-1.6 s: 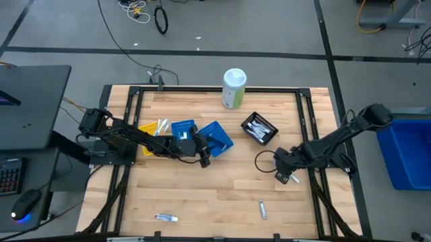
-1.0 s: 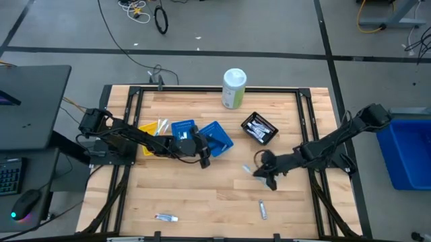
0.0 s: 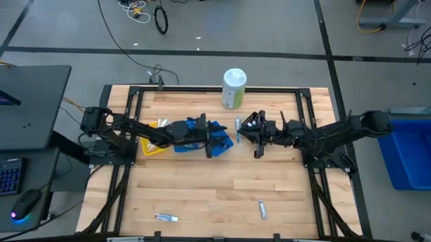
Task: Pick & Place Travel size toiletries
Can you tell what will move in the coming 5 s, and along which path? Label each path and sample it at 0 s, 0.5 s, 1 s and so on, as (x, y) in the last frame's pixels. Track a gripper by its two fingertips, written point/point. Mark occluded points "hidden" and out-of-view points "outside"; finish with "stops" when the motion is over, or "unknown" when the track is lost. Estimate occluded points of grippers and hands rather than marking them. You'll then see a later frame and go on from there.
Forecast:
wrapped blue and white toothbrush: (238, 132) (233, 132) (229, 132) (225, 133) (223, 133) (210, 128) (176, 129) (150, 133) hidden (147, 133) (147, 133)
robot's left gripper: (227, 130)/(228, 137) (230, 130)/(232, 138) (229, 134)/(231, 142) (229, 127)/(231, 135) (230, 130)/(231, 132) (220, 129)/(221, 130) (176, 122)/(177, 124) (152, 130)/(153, 132) (151, 130)/(156, 133) (181, 126)/(184, 130) (199, 154)/(198, 160)
robot's right gripper: (238, 129)/(238, 129) (230, 131)/(230, 130) (228, 128)/(228, 128) (227, 130)/(227, 130) (227, 131)/(227, 131) (226, 132)/(227, 128) (226, 134)/(228, 126) (226, 136)/(228, 127) (226, 136)/(228, 128) (226, 139)/(228, 131) (228, 150)/(227, 143)

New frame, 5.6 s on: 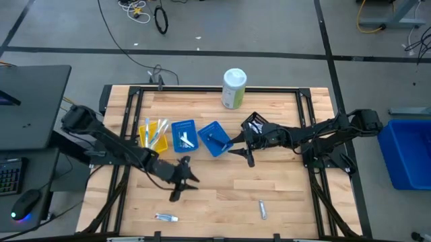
small toothpaste tube: (166, 218) hidden (166, 218) (168, 213) (188, 189) (212, 154) (217, 146) (220, 143) (222, 143) (229, 141) (256, 130)
robot's left gripper: (200, 182)/(198, 188) (187, 209)/(186, 216) (170, 215)/(168, 224) (164, 210)/(163, 216) (189, 188)/(189, 189) (214, 151)/(214, 153) (217, 144)/(218, 145) (220, 142)/(220, 143) (220, 142)/(220, 143) (221, 142)/(222, 145) (222, 141)/(224, 146)
robot's right gripper: (228, 151)/(228, 143) (229, 151)/(228, 144) (229, 151)/(230, 146) (229, 151)/(229, 145) (223, 163)/(222, 154) (220, 162)/(218, 153) (220, 147)/(222, 136) (222, 148)/(223, 137) (222, 145)/(223, 139) (225, 145)/(225, 141) (255, 128)/(257, 125)

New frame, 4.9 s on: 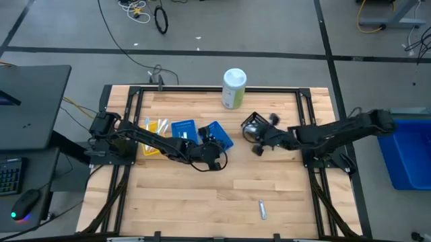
silver nail clipper: (263, 210) (263, 210) (263, 210) (263, 210) (263, 210) (263, 210) (257, 199) (244, 171) (236, 154) hidden hidden
robot's left gripper: (222, 141)/(224, 146) (222, 139)/(224, 144) (222, 140)/(224, 144) (222, 139)/(223, 144) (220, 132)/(222, 137) (219, 128)/(221, 133) (220, 130)/(222, 135) (224, 147)/(224, 152) (226, 146)/(227, 151) stops
robot's right gripper: (248, 131)/(250, 128) (259, 128)/(262, 126) (250, 135)/(255, 128) (256, 194)/(257, 188) (266, 215)/(271, 211) (259, 214)/(265, 210) (260, 212)/(261, 211) (243, 188)/(243, 187) (234, 150)/(235, 148) (230, 150)/(231, 148) (227, 151)/(227, 149)

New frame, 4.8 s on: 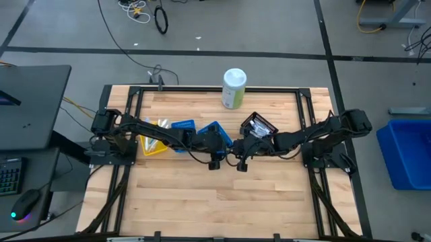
robot's left gripper: (229, 145)/(229, 153) (228, 147)/(228, 149) (207, 133)/(208, 135) (186, 124)/(188, 126) (186, 125)/(190, 129) (196, 130)/(199, 133) (187, 122)/(187, 122) (164, 115)/(164, 115) (161, 121)/(161, 121) (163, 127)/(164, 128) (169, 135)/(169, 135)
robot's right gripper: (227, 150)/(228, 148) (227, 151)/(227, 148) (227, 153)/(228, 147) (227, 154)/(228, 146) (227, 153)/(228, 147) (227, 153)/(228, 147) (242, 149)/(242, 147) (268, 142)/(267, 140) (281, 142)/(280, 140) (281, 144)/(280, 143) (274, 148)/(274, 146)

